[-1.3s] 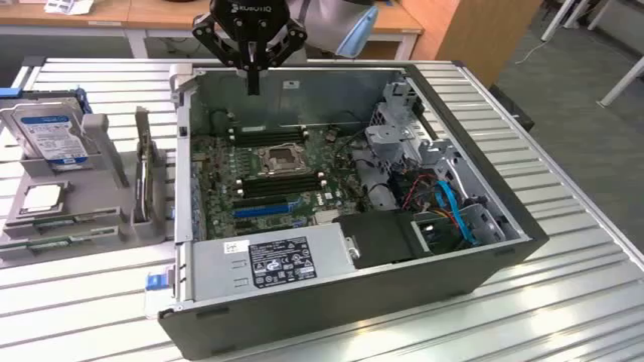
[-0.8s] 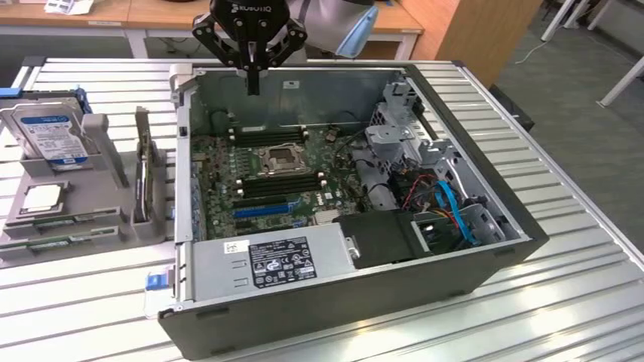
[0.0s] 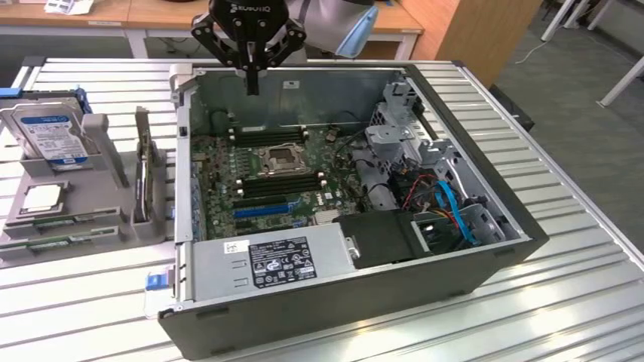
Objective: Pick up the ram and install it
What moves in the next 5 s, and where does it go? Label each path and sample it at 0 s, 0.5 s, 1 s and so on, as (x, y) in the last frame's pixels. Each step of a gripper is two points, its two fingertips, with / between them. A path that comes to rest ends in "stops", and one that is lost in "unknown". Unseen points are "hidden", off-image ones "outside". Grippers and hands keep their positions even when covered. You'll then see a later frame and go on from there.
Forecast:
black Robotiq gripper: (250, 95)/(256, 95) (244, 95)/(250, 95) (239, 95)/(245, 95) (234, 95)/(240, 95) (228, 96)/(234, 96) (224, 96)/(230, 96) (219, 96)/(225, 96) (214, 96)/(220, 96) (210, 97)/(216, 97) (206, 97)/(212, 97) (201, 97)/(207, 97)

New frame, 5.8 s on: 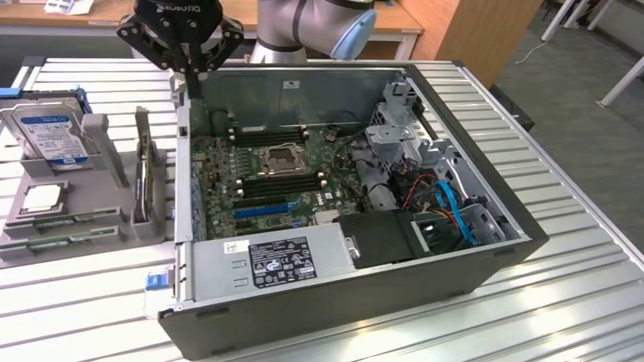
black Robotiq gripper: (191, 98)/(197, 98) (186, 99)/(192, 99) (177, 100)/(184, 100) (170, 100)/(177, 100) (162, 101)/(169, 101) (153, 101)/(160, 101) (144, 101)/(152, 101) (131, 103)/(139, 103) (121, 103)/(129, 103) (108, 105)/(116, 105) (95, 106)/(103, 106)

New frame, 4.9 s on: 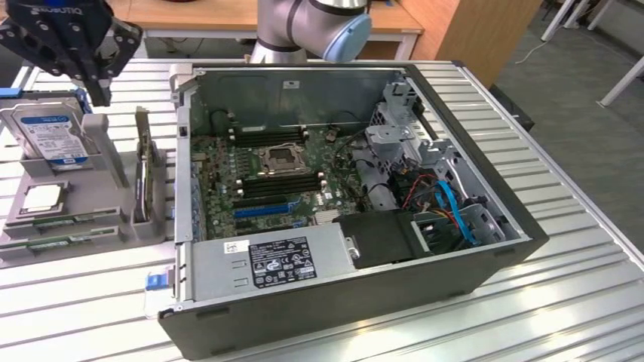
black Robotiq gripper: (98, 106)/(106, 106) (82, 108)/(91, 107) (72, 108)/(80, 107) (61, 109)/(70, 108) (50, 110)/(59, 110) (39, 111)/(48, 110) (29, 112)/(39, 111) (21, 113)/(31, 112) (15, 115)/(24, 114) (9, 117)/(18, 116) (5, 118)/(14, 117)

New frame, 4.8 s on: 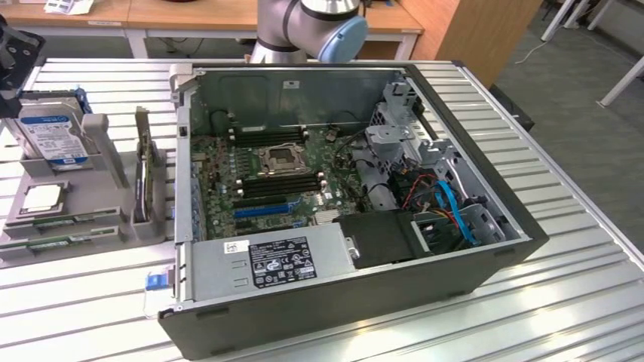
black Robotiq gripper: (5, 118)/(14, 117) (5, 118)/(14, 117) (4, 118)/(14, 118) (3, 120)/(13, 119) (2, 123)/(12, 122) (1, 127)/(9, 126) (0, 132)/(8, 131) stops

